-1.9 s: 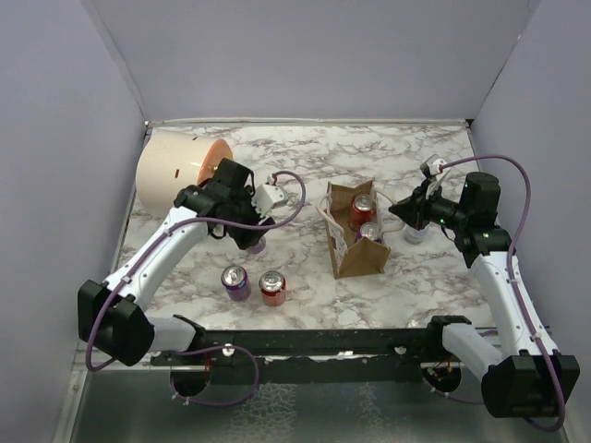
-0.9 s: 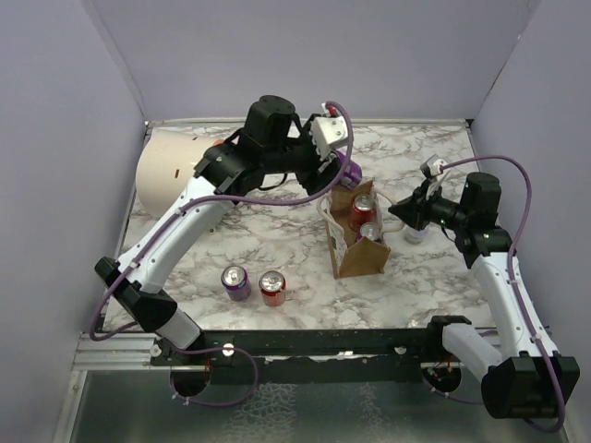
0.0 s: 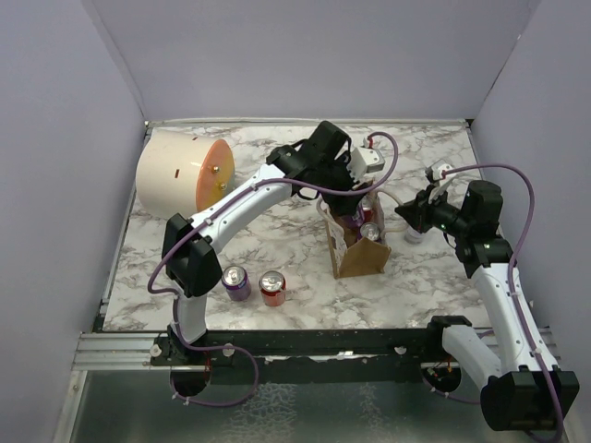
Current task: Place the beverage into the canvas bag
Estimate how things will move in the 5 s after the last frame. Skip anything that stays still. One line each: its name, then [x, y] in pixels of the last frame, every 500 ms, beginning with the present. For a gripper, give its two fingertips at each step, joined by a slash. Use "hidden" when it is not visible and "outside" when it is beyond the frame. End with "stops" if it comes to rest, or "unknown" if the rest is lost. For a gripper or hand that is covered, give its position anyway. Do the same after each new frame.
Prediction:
purple soda can: [352, 212] [346, 214] [346, 219] [348, 227] [348, 229] [348, 229] [348, 228] [347, 226] stops
robot's left gripper: [345, 193]/[355, 212] [340, 192]/[350, 211] [340, 199]/[350, 218] [343, 207]/[351, 226] [344, 211]/[351, 230] [343, 211]/[351, 231] [347, 195]/[357, 223] [345, 175]/[356, 207] [293, 191]/[302, 230] [258, 247]/[260, 283] [265, 259]/[264, 294]

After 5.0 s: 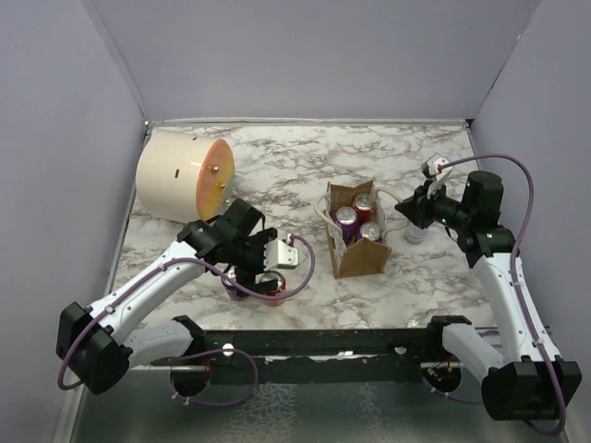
red soda can: [272, 288] [273, 289] [281, 274] [294, 244] [319, 190] [344, 177] [352, 201] [359, 222] [356, 239] [352, 244] [349, 241]
robot's left gripper: [266, 259]/[265, 294] [276, 270]/[274, 299] [280, 274]/[277, 297] [295, 227]/[294, 254] [308, 169]/[316, 199] [343, 154]/[353, 179] [353, 175]/[363, 196] [356, 201]/[363, 220] [356, 224]/[359, 245] [350, 229]/[351, 251] [347, 227]/[349, 249]

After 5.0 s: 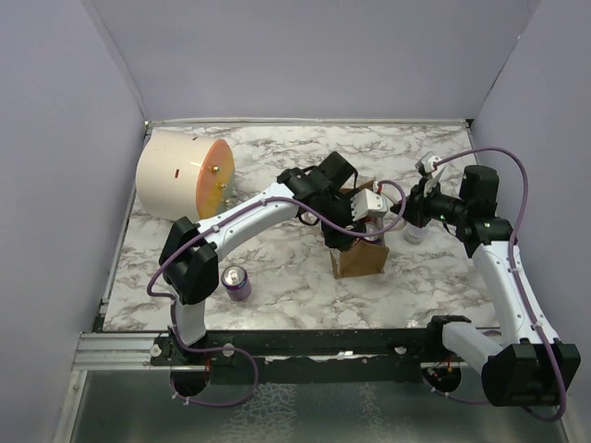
robot's left gripper: [347, 227]/[349, 249] [348, 227]/[348, 249] [345, 223]/[350, 243] [340, 224]/[349, 243] [343, 229]/[350, 250] [342, 232]/[347, 253] [343, 233]/[348, 254] [344, 234]/[349, 255] [342, 232]/[348, 258] [345, 225]/[351, 252] [347, 204]/[353, 235]

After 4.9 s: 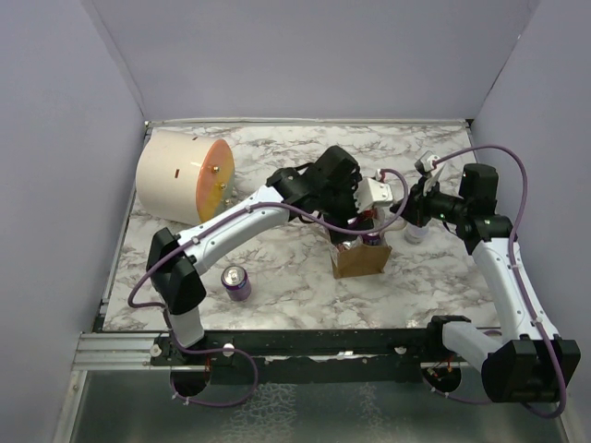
purple soda can: [235, 283] [235, 283] [235, 283] [235, 283] [237, 281] [252, 232] [291, 167] [341, 184] [346, 195] stops
robot's left gripper: [348, 209]/[355, 239] [297, 176]/[308, 212] [232, 242]/[245, 273] [224, 262]/[236, 292] [233, 267]/[240, 287] [243, 219]/[252, 241] [273, 143]/[287, 166] [332, 170]/[338, 194] [335, 179]/[342, 201] [337, 181]/[345, 201] [341, 177]/[349, 199]
robot's right gripper: [391, 207]/[392, 206] [389, 207]/[390, 206] [389, 208]/[390, 206] [390, 207]/[392, 205] [390, 207]/[392, 206] [389, 209]/[392, 205] [387, 198]/[401, 180] [378, 169]/[391, 152] [356, 189]/[361, 173] [354, 187]/[356, 180] [355, 183]/[355, 182]

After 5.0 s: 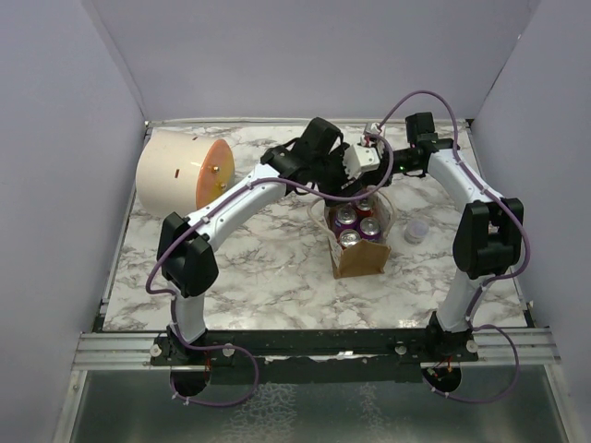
purple soda can: [344, 192] [341, 192] [339, 195] [339, 197] hidden hidden hidden hidden hidden [342, 204] [342, 203]
robot's left gripper: [341, 177]/[349, 199] [336, 180]/[342, 202] [333, 180]/[339, 202] [334, 182]/[340, 203] [334, 187]/[341, 207] [335, 189]/[342, 209] [337, 189]/[344, 209] [335, 187]/[345, 211] [335, 185]/[346, 210] [336, 170]/[347, 198] [326, 162]/[339, 189]

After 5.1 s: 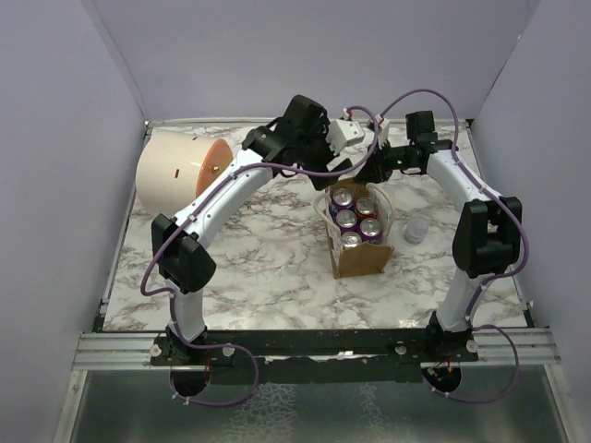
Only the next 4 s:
robot's left gripper: [322, 154]/[336, 181] [305, 143]/[321, 169] [278, 136]/[301, 163] [208, 107]/[245, 124] [194, 114]/[233, 128] [190, 117]/[229, 129] [187, 119]/[227, 129] [177, 126]/[219, 138] [158, 134]/[203, 144]
robot's right gripper: [353, 179]/[354, 177] [352, 180]/[356, 174] [358, 170]/[369, 156] [390, 156]/[422, 138] [417, 152]/[456, 138] [427, 163]/[469, 150] [432, 165]/[475, 152] [453, 163]/[500, 155] [462, 165]/[512, 157]

